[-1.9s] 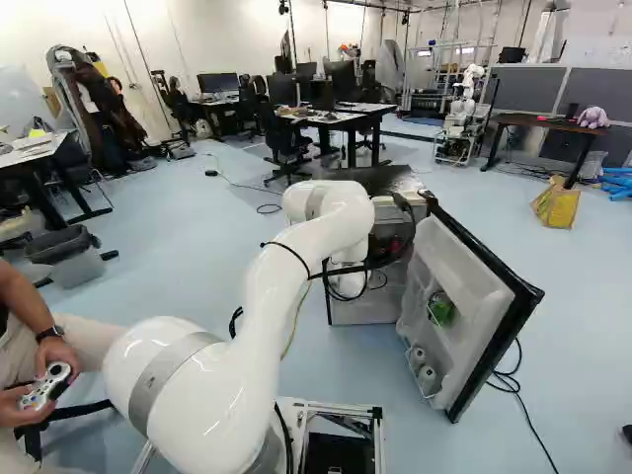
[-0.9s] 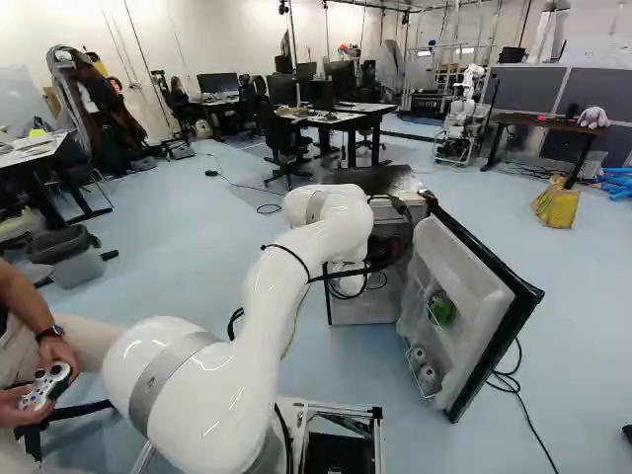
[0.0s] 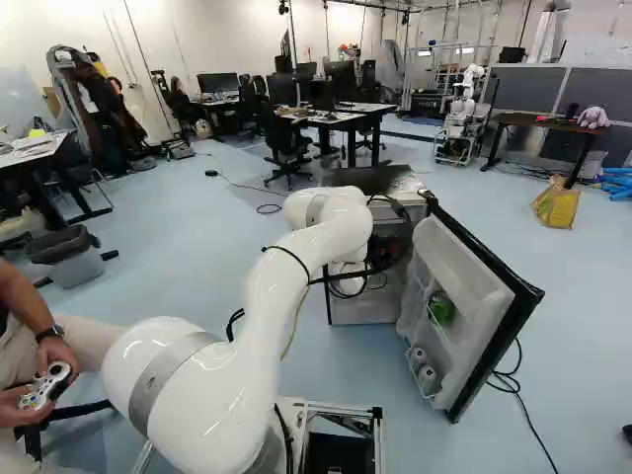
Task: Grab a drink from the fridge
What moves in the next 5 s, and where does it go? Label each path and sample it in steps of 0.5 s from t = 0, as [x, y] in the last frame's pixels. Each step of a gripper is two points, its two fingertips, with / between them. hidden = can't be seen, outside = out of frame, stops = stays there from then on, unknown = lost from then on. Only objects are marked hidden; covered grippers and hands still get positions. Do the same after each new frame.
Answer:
black robot gripper: [366, 248]/[393, 252] [367, 248]/[393, 251] [367, 247]/[392, 250] [367, 247]/[392, 250] [371, 247]/[388, 249] [372, 247]/[386, 249] [372, 247]/[386, 249] [371, 248]/[385, 251] [370, 251]/[384, 254] [368, 255]/[383, 259] [365, 260]/[381, 264]

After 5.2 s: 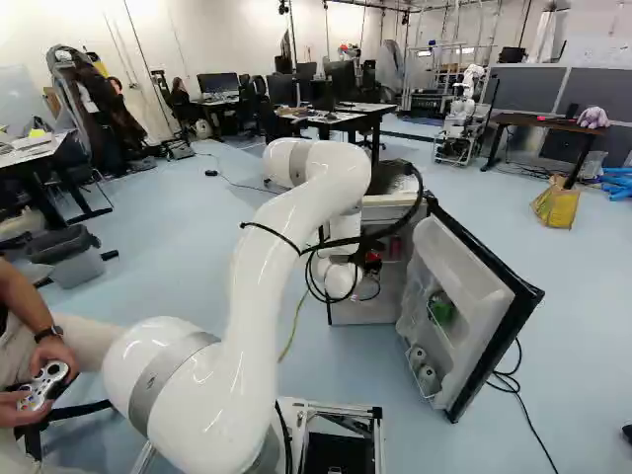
red soda can: [372, 262] [370, 265] [367, 267] [363, 265] [360, 262] [357, 258] [353, 252] [350, 245] [349, 236] [349, 227] [349, 219]
black robot gripper: [364, 262]/[380, 266] [362, 264]/[378, 268] [359, 266]/[376, 270] [355, 265]/[373, 268] [351, 262]/[370, 266] [348, 258]/[366, 262] [344, 252]/[363, 256] [340, 245]/[361, 248] [339, 236]/[360, 239] [339, 227]/[360, 230] [339, 219]/[360, 222]

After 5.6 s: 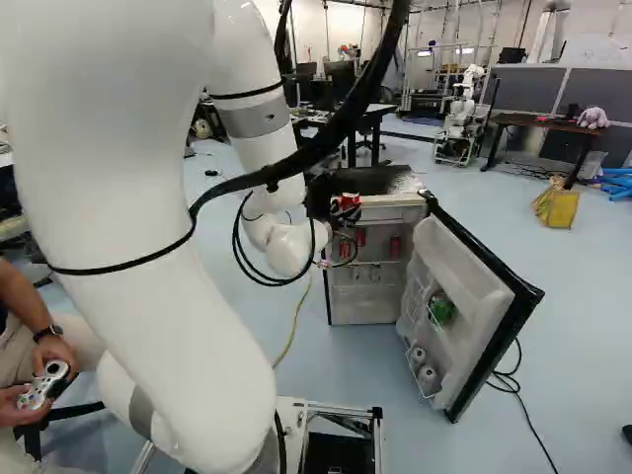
red soda can: [350, 208] [349, 201] [349, 195] [349, 191] [348, 192] [348, 189] [348, 184] [348, 179] [348, 176] stops
black robot gripper: [340, 209]/[360, 211] [339, 202]/[360, 205] [339, 196]/[359, 199] [339, 192]/[359, 195] [338, 192]/[359, 195] [338, 190]/[358, 192] [338, 185]/[358, 187] [338, 180]/[358, 182] [338, 177]/[357, 179] stops

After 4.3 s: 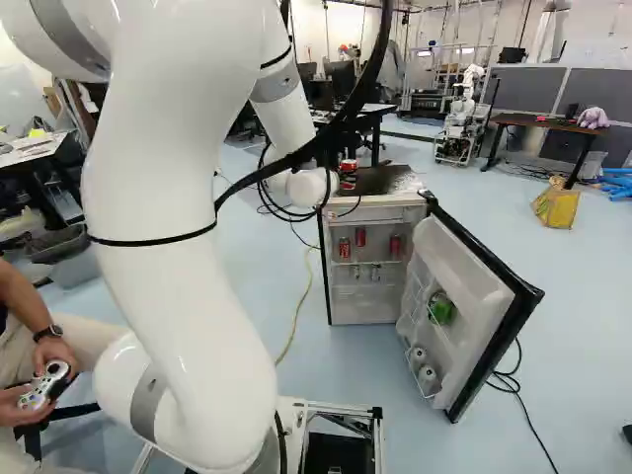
black robot gripper: [338, 176]/[357, 178] [336, 176]/[355, 178] [333, 175]/[353, 177] [331, 175]/[350, 177] [331, 179]/[350, 181] [328, 182]/[352, 184] [325, 184]/[356, 186] [321, 186]/[359, 188] [318, 188]/[362, 190] [320, 193]/[367, 196] [322, 198]/[372, 202]

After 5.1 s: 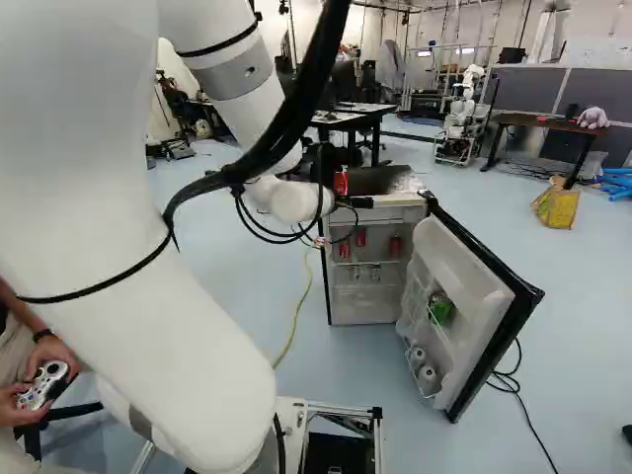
black robot gripper: [322, 199]/[373, 203] [338, 201]/[386, 212] [354, 203]/[398, 220] [369, 202]/[412, 225] [388, 198]/[429, 219] [409, 193]/[445, 215] [430, 193]/[464, 214] [455, 194]/[483, 216] [481, 197]/[504, 219] [505, 202]/[524, 225] [519, 204]/[536, 228]

